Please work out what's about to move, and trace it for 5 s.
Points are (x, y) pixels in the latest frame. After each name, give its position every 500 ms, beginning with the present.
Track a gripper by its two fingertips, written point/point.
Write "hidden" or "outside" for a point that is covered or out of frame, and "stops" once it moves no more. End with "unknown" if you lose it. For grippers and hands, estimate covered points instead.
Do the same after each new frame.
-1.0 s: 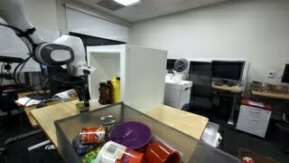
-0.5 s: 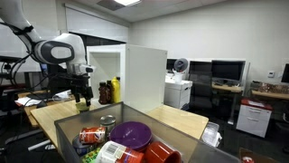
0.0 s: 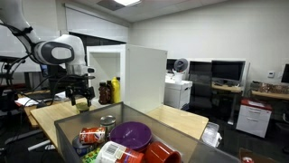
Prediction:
rectangular meat can with gold lid: (84, 111) (84, 111) (84, 111) (84, 111) (84, 111) (84, 111) (87, 108) (95, 101) (102, 97) (106, 96) (109, 97)
gripper: (89, 106)/(75, 105) (89, 108)/(72, 109) (92, 105)/(75, 110) (93, 104)/(76, 110) (92, 110)/(76, 115) (89, 112)/(79, 116) (91, 110)/(81, 113) (100, 102)/(91, 105) (108, 96)/(99, 100) (110, 95)/(102, 100) (112, 97)/(104, 102)

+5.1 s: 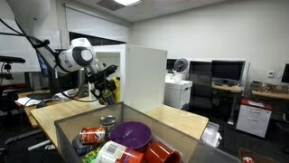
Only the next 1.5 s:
gripper: (113, 97)/(105, 102) (117, 99)/(109, 103) (119, 97)/(109, 103) (121, 93)/(108, 100)

